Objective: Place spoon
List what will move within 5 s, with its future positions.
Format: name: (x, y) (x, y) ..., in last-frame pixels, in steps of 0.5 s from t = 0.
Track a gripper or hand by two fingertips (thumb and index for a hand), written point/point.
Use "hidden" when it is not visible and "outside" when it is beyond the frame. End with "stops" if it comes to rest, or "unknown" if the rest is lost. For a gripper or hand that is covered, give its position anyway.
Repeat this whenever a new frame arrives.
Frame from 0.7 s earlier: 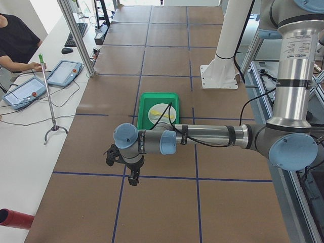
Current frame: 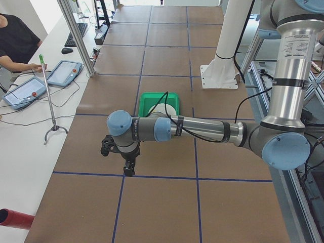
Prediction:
yellow spoon: hidden hidden hidden (162, 114) (162, 114) (162, 114) (162, 114) (162, 112) (162, 109) (163, 106) (163, 100)
robot gripper: (128, 177)/(130, 174) (137, 154)/(138, 152) (145, 131)/(147, 130) (153, 112)/(155, 112) (158, 115)/(159, 114) (160, 117)/(162, 115) (160, 116)/(161, 115) (161, 114)/(162, 112) (161, 111)/(163, 110) (162, 108)/(163, 106) (162, 101)/(163, 100)

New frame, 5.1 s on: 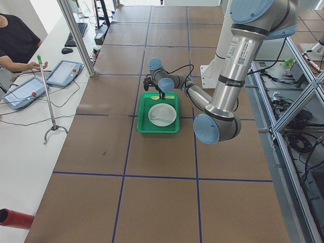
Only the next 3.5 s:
metal reacher tool with green handle: (49, 100) (51, 95) (52, 94) (52, 94) (52, 94) (51, 94) (50, 93) (49, 93)
robot gripper: (162, 99)/(163, 98) (161, 101)/(161, 99) (158, 102)/(158, 100) (153, 112)/(153, 110) (146, 136)/(147, 134) (139, 159)/(141, 157) (137, 175)/(139, 173) (138, 181)/(141, 179)
human hand: (40, 64)/(47, 62) (45, 63)/(51, 64) (48, 63)/(52, 66) (47, 63)/(52, 66) (44, 62)/(50, 64) (41, 61)/(49, 62) (39, 59)/(46, 59) (38, 58)/(45, 56)

